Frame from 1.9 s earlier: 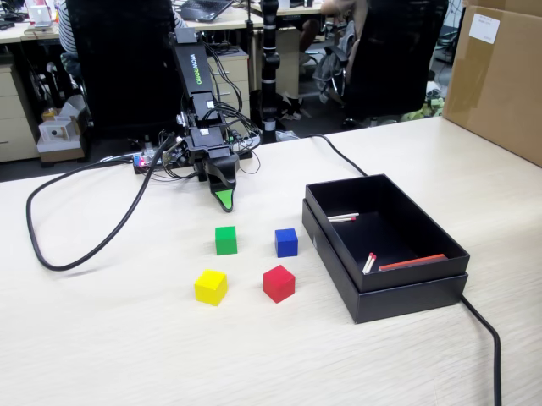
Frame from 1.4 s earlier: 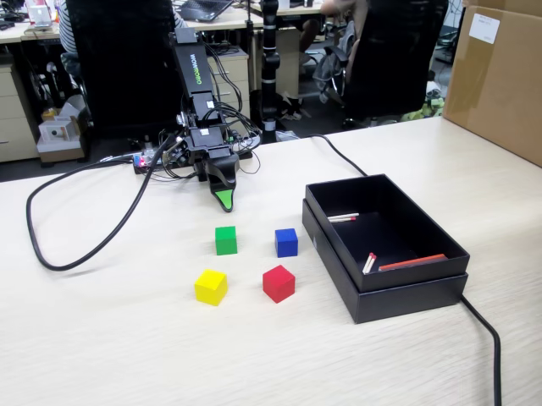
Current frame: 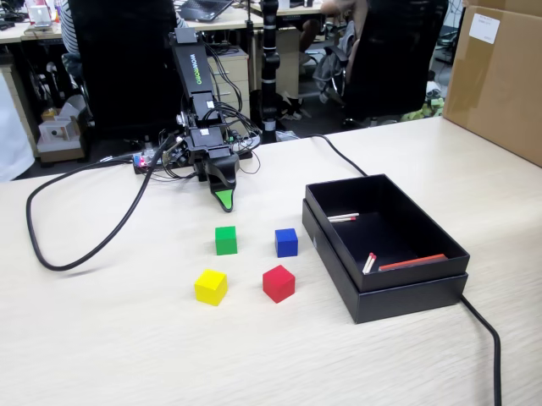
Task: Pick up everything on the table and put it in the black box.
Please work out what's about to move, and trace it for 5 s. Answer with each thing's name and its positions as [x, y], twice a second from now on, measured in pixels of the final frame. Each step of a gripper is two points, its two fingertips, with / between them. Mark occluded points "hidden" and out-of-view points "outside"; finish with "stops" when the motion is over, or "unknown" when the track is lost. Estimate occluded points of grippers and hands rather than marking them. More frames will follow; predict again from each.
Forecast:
green cube: [226, 240] [226, 240] [226, 240] [226, 240] [229, 231] [268, 198] [334, 217] [360, 224] stops
yellow cube: [211, 288] [211, 288] [211, 288] [211, 288] [211, 288] [211, 288] [211, 288] [211, 288] [211, 288] [211, 287] [239, 260]
black robot gripper: [229, 211]/[231, 188] [229, 211]/[231, 188] [225, 207]/[228, 199] [226, 216]/[230, 221] [229, 221]/[233, 232] [265, 200]/[277, 210] [328, 211]/[347, 218] [289, 189]/[304, 191] [216, 225]/[219, 237] [204, 274]/[205, 298] [236, 256]/[241, 276]

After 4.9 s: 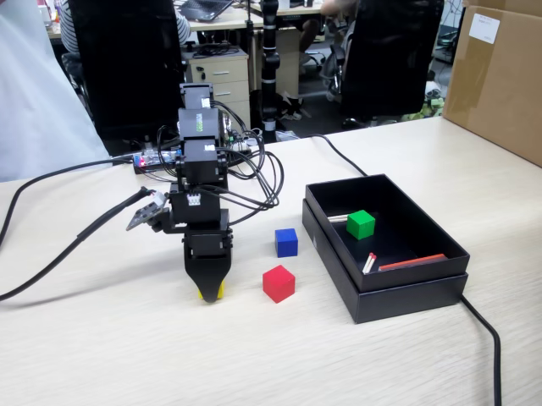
yellow cube: [211, 283] [350, 165] [357, 222] [344, 245] stops
red cube: [279, 283] [279, 283] [279, 283] [279, 283] [279, 283] [274, 280] [304, 255] [334, 231] [363, 206] stops
black robot gripper: [209, 280]/[210, 302] [343, 162]/[366, 173] [351, 216]/[373, 228] [308, 168]/[324, 158] [261, 254]/[278, 271] [268, 274]/[283, 294] [295, 248]/[314, 264] [323, 222]/[344, 233] [351, 196]/[375, 203] [326, 211]/[346, 224] [301, 226]/[316, 244]

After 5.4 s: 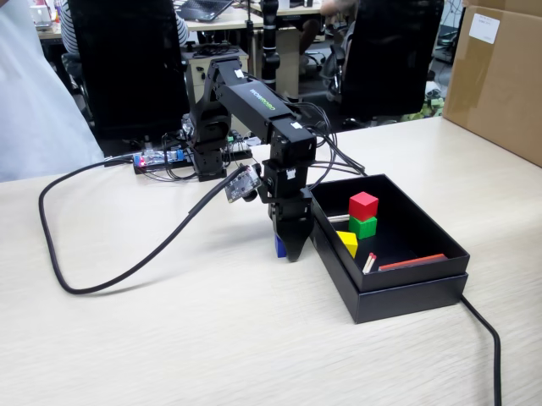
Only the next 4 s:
blue cube: [286, 243] [319, 199] [342, 204] [362, 228] [380, 231] [391, 232] stops
black robot gripper: [281, 239]/[293, 261] [312, 195]/[331, 210] [335, 199]/[358, 212] [335, 200]/[364, 203] [272, 187]/[286, 179] [225, 192]/[224, 176] [227, 211]/[226, 191] [229, 211]/[231, 189] [229, 211]/[231, 189]

